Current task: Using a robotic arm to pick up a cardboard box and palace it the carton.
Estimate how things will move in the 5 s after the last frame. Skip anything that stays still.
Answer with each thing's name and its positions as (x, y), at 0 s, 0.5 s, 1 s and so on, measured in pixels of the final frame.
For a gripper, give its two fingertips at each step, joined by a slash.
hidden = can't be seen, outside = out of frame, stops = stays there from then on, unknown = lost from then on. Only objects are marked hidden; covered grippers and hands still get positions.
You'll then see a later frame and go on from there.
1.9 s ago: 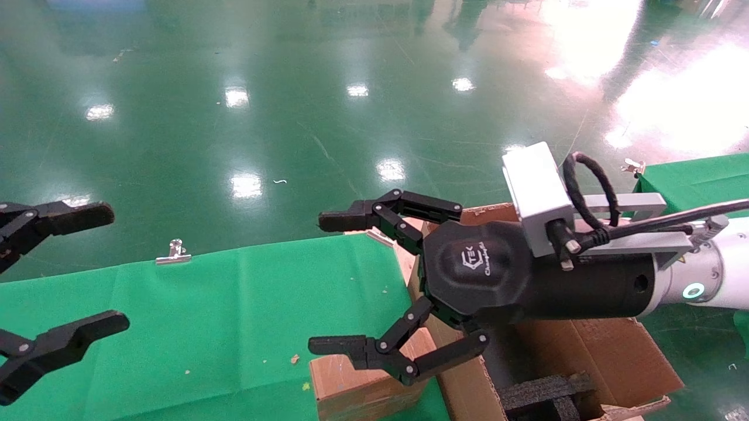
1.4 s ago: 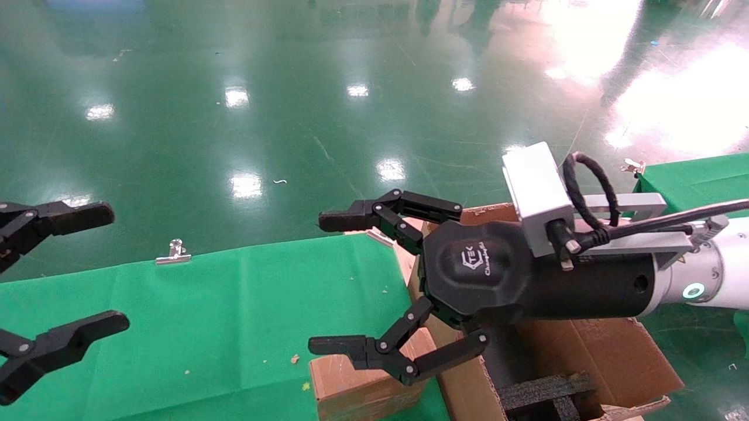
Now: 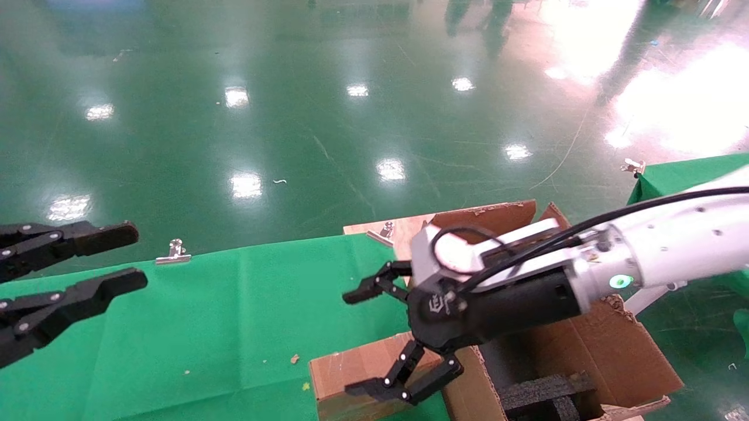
small cardboard box: (371, 378) (371, 378) (371, 378) (371, 378) (371, 378) (371, 378) (369, 367) (370, 312) (400, 225) (488, 217) (576, 255)
robot's left gripper: (74, 289)/(62, 235) (77, 267)/(74, 251) (77, 261)/(76, 256) (77, 261)/(76, 256) (77, 266)/(74, 252) (75, 282)/(66, 239) (66, 304)/(51, 226) (57, 317)/(39, 220) stops
robot's right gripper: (351, 377)/(347, 304) (371, 398)/(356, 335) (389, 392)/(365, 337) (392, 388)/(365, 337) (392, 387)/(364, 338) (389, 386)/(366, 344) (381, 379)/(368, 355) (373, 339)/(367, 327) (383, 234)/(379, 222) (470, 191)/(467, 179) (580, 232)/(579, 221)

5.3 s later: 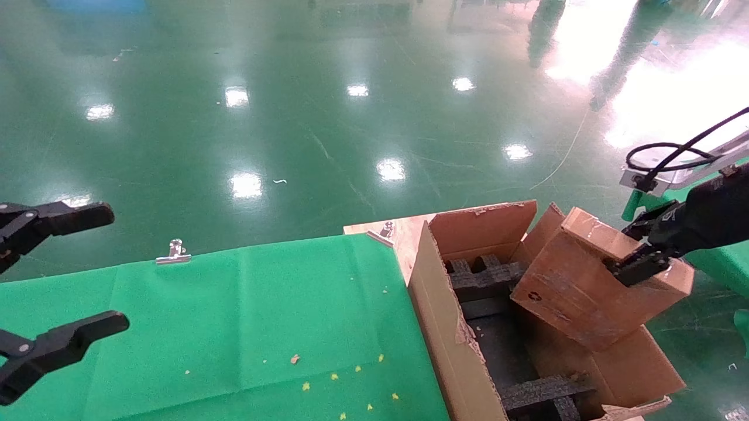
small cardboard box: (600, 278) (578, 291) (573, 293) (587, 296) (584, 300) (573, 305) (565, 312) (558, 318) (556, 321) (553, 324) (551, 325)
robot's right gripper: (596, 251)/(598, 243) (590, 263)/(595, 259) (586, 267)/(591, 263) (596, 268)/(603, 267) (589, 276)/(596, 275) (573, 283)/(580, 282) (560, 292)/(566, 290) (555, 303)/(561, 301) (551, 311)/(557, 309) stops

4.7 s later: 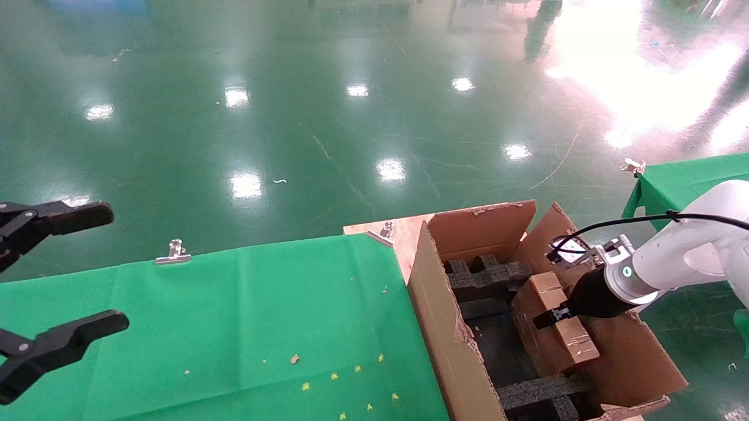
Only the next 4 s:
small cardboard box: (552, 325) (550, 325) (534, 336) (537, 344) stops
robot's right gripper: (548, 314)/(554, 312) (546, 314)/(555, 310) (542, 312)/(564, 303) (528, 270)/(558, 256) (462, 206)/(489, 186) (426, 205)/(450, 182) (368, 233)/(388, 204) (326, 255)/(343, 213) (312, 280)/(323, 216)

